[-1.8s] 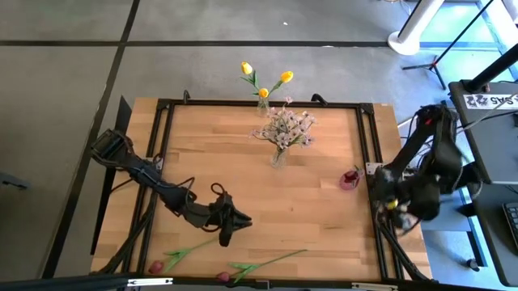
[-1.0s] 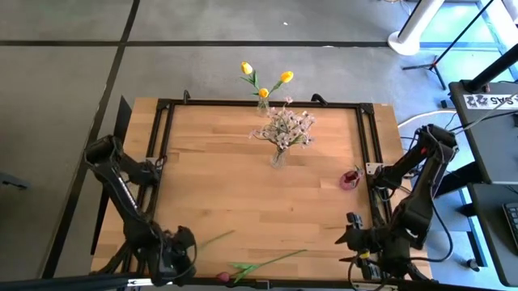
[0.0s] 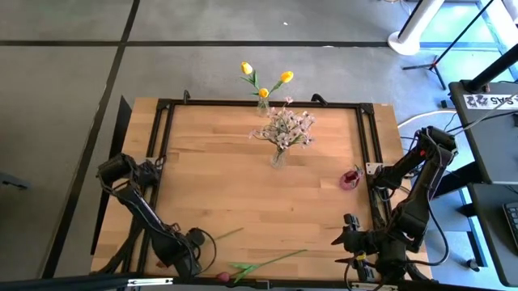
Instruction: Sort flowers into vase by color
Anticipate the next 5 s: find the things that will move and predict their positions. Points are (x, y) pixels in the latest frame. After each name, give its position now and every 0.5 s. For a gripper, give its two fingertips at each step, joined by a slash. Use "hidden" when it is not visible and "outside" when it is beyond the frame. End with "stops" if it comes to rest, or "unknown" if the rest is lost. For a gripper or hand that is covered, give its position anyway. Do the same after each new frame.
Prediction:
dark red tulip: (193, 250) (228, 237) (263, 225) (280, 220) (282, 220) (284, 224) (298, 232) (358, 183) (386, 141) (383, 142) (371, 148)
robot's left gripper: (187, 249)/(188, 253) (250, 225)/(250, 225) (275, 220)/(276, 225) (260, 223)/(261, 232) (237, 227)/(239, 232) (239, 223)/(241, 228) (233, 218)/(235, 223) (246, 216)/(248, 222) (269, 205)/(271, 210) (272, 190)/(274, 195) (270, 184)/(272, 190)
robot's right gripper: (335, 262)/(332, 245) (334, 260)/(331, 244) (320, 253)/(317, 237) (289, 243)/(289, 227) (264, 228)/(264, 215) (264, 228)/(263, 222) (271, 237)/(271, 236) (337, 193)/(337, 192) (399, 121)/(399, 121) (379, 132)/(379, 132) (366, 141)/(366, 141)

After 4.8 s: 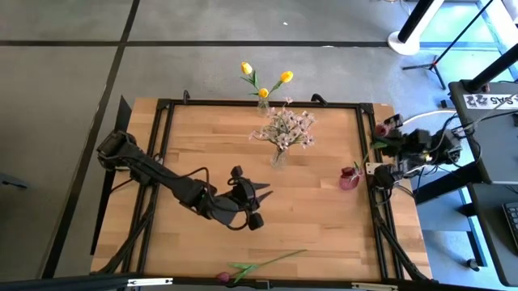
dark red tulip: (376, 145) (364, 152) (355, 160) (358, 160) hidden (357, 160) stops
dark red tulip: (254, 267) (254, 267) (254, 267) (254, 267) (254, 267) (254, 267) (254, 267) (255, 267) (265, 232) (265, 222) (264, 221)
robot's left gripper: (270, 185)/(272, 191) (264, 176)/(267, 181) (251, 168)/(254, 172) (258, 199)/(260, 204) (252, 233)/(252, 238) (225, 260)/(225, 266) (221, 274)/(221, 279) (232, 272)/(232, 277) (260, 227)/(261, 232) (246, 253)/(247, 259) (241, 246)/(243, 251)
robot's right gripper: (373, 136)/(373, 136) (357, 147)/(357, 145) (363, 155)/(363, 144) (362, 158)/(360, 146) (337, 162)/(335, 148) (303, 212)/(299, 198) (327, 271)/(321, 256) (320, 252)/(318, 237) (315, 245)/(313, 230) (290, 244)/(287, 232) (268, 237)/(262, 226)

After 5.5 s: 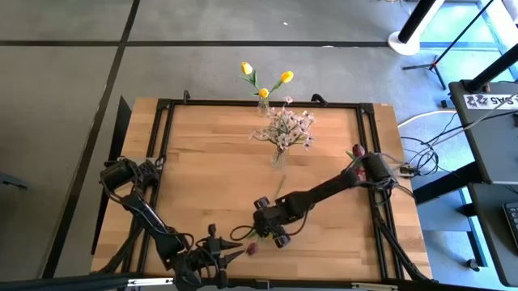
dark red tulip: (264, 222) (265, 239) (309, 259) (368, 169) (404, 131) (397, 136) (382, 145) (371, 156) (369, 158) (368, 161) (365, 163)
robot's left gripper: (243, 245)/(244, 251) (235, 247)/(236, 253) (236, 245)/(237, 251) (265, 208)/(268, 212) (270, 192)/(273, 197) (267, 185)/(271, 189) (269, 178)/(272, 182) (272, 185)/(275, 190) (278, 185)/(280, 190) (271, 179)/(273, 184) (242, 171)/(244, 176)
robot's right gripper: (265, 233)/(260, 224) (261, 243)/(261, 242) (301, 266)/(300, 266) (366, 162)/(366, 162) (391, 133)/(391, 133) (401, 138)/(401, 138) (378, 149)/(378, 149) (370, 158)/(370, 158) (367, 160)/(367, 159) (374, 165)/(371, 155) (383, 158)/(381, 146)

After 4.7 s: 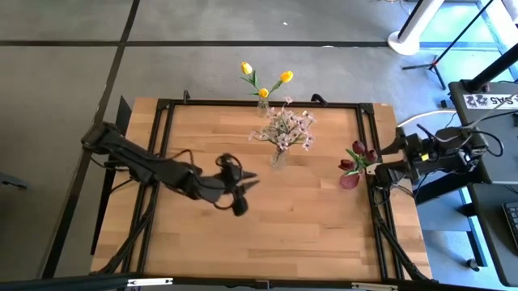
robot's left gripper: (259, 178)/(261, 183) (245, 170)/(247, 174) (230, 153)/(231, 157) (214, 148)/(215, 152) (211, 156)/(211, 160) (210, 161)/(210, 165) (210, 168)/(209, 173) (209, 172)/(208, 176) (209, 171)/(208, 176) (206, 153)/(206, 157) (205, 156)/(205, 161)
robot's right gripper: (378, 166)/(375, 155) (379, 147)/(378, 135) (339, 141)/(341, 128) (347, 102)/(348, 98) (386, 115)/(386, 115) (373, 102)/(373, 102) (370, 110)/(370, 110) (342, 125)/(342, 125) (337, 131)/(337, 130) stops

